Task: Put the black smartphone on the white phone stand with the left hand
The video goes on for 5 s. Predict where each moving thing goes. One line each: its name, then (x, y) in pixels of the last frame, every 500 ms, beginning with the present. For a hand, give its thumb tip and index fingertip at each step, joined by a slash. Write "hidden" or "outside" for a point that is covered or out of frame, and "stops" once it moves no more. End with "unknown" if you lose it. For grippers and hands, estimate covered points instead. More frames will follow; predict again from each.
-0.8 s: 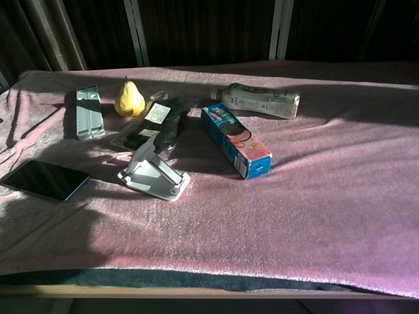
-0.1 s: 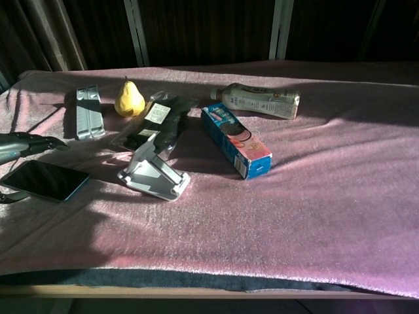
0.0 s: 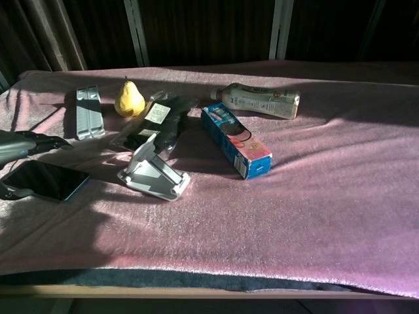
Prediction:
black smartphone with blue back: (45, 180) (45, 180) (45, 180) (48, 180) (50, 161) (58, 131) (104, 115) (139, 117) (141, 119) (140, 125) (143, 131)
left five-fingered robot hand: (33, 192)/(73, 147) (31, 197)/(68, 160) (32, 197)/(67, 166) (36, 196)/(68, 165) (39, 180)/(69, 151) (50, 153)/(78, 127) (95, 138)/(116, 105) (131, 136)/(150, 105) (134, 135)/(151, 107) (133, 140)/(150, 113) (136, 148)/(150, 120)

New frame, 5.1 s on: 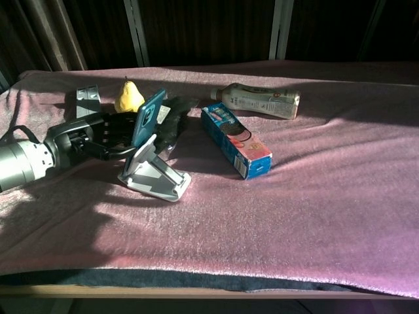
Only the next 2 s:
left five-fingered robot hand: (136, 149)/(151, 122) (138, 151)/(153, 124) (137, 152)/(152, 118) (129, 159)/(147, 110) (56, 170)/(80, 109)

